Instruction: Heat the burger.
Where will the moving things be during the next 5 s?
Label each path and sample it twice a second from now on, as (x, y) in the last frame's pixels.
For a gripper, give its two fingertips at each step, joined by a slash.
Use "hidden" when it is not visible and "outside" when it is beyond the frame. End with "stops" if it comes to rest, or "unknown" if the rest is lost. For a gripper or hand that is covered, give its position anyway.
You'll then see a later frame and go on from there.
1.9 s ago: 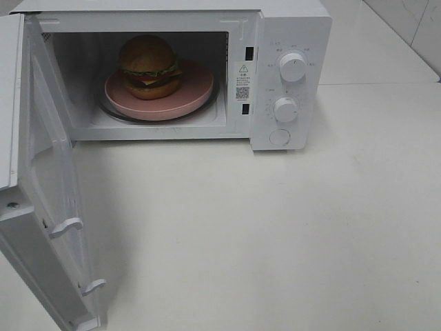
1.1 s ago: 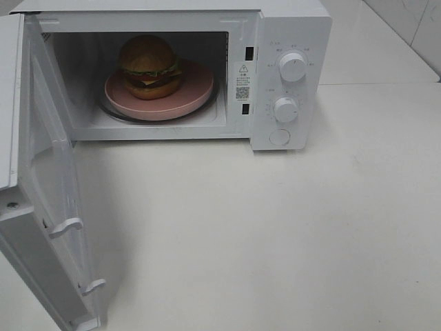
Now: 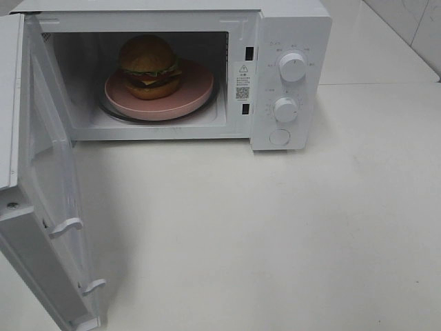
white microwave door: (41, 165) (41, 165) (41, 165) (41, 165) (49, 162) (89, 147) (125, 119) (140, 97) (141, 90) stops
left black gripper: outside outside outside outside outside (59, 149)/(63, 156) (92, 133)/(95, 139) (130, 107)/(133, 114) (156, 76)/(159, 83) (189, 61)/(191, 67) (222, 67)/(225, 72)

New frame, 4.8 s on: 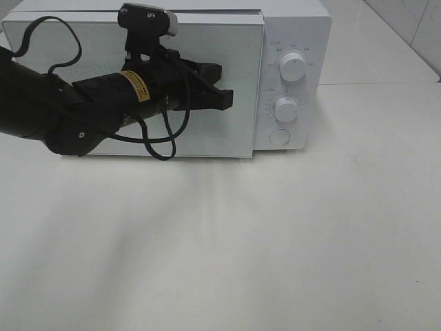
left black gripper: (217, 68)/(220, 73) (230, 67)/(233, 72) (235, 68)/(238, 72) (212, 81)/(216, 86) (160, 182)/(166, 189) (81, 172)/(87, 178) outside outside outside outside outside

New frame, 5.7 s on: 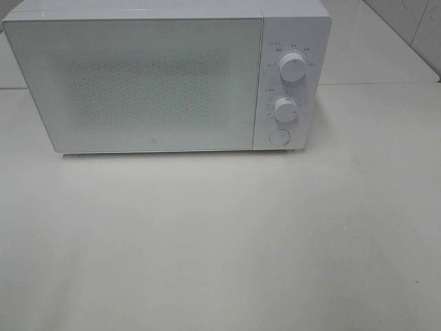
right black gripper: outside outside outside outside (411, 73)/(418, 67) (372, 93)/(394, 90) (337, 106)/(367, 104) (304, 116)/(341, 114) (277, 122)/(318, 120) (269, 114)/(308, 112) (266, 110)/(305, 109)

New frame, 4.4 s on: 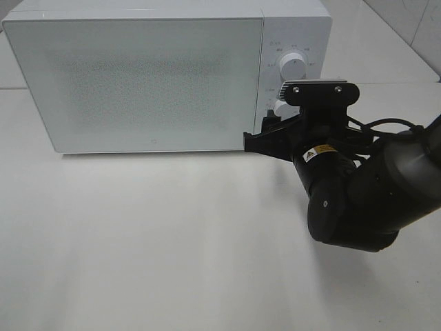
right black gripper: (270, 114)/(309, 113) (267, 110)/(305, 110) (269, 110)/(305, 109) (269, 108)/(300, 109) (273, 105)/(296, 112) (276, 102)/(293, 117) (280, 99)/(290, 121) (282, 98)/(287, 122) (283, 98)/(285, 122) stops

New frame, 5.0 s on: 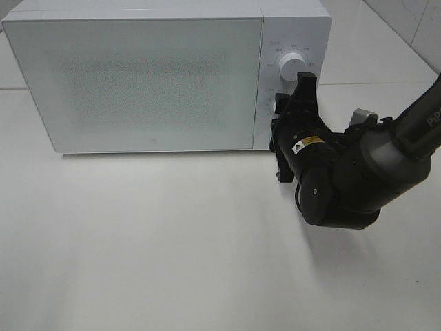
right black gripper: (284, 98)/(282, 122) (278, 88)/(279, 138) (265, 121)/(278, 161) (293, 135)/(308, 150) (321, 149)/(339, 138) (349, 163)/(369, 126) outside outside outside outside outside

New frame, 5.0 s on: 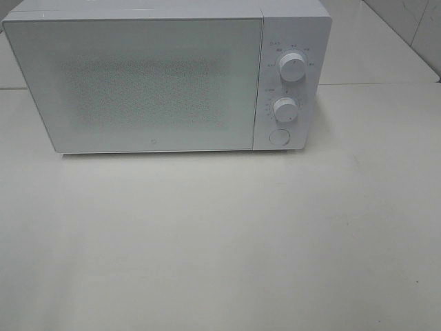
right black gripper: outside outside outside outside (438, 70)/(440, 62) (411, 104)/(417, 97) (391, 137)/(396, 131) (351, 151)/(357, 146) (307, 157)/(311, 153) (319, 157)/(321, 152) (321, 157)/(322, 156)

